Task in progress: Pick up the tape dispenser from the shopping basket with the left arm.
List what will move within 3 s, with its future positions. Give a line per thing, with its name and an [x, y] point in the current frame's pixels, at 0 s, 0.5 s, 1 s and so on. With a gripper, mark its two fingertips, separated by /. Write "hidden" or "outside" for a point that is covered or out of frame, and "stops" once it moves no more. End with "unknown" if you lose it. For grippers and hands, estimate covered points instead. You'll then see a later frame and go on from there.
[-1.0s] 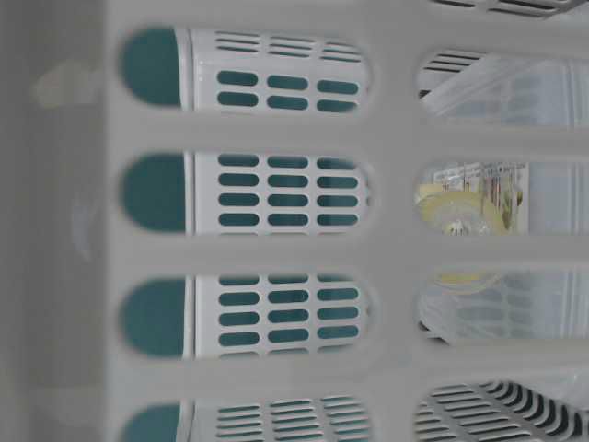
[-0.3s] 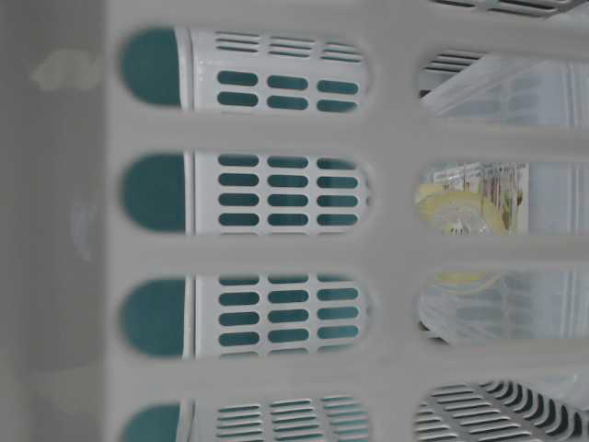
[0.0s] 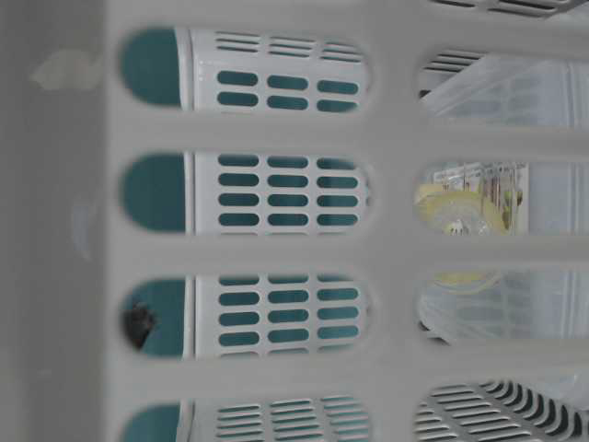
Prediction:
clear tape dispenser with yellow tape: [463, 230] [463, 230] [462, 228] [341, 203] hidden hidden hidden
black robot gripper: [155, 318]/[138, 308] [321, 233]/[298, 245] [488, 226]/[462, 249] [361, 218]/[310, 245] outside outside outside

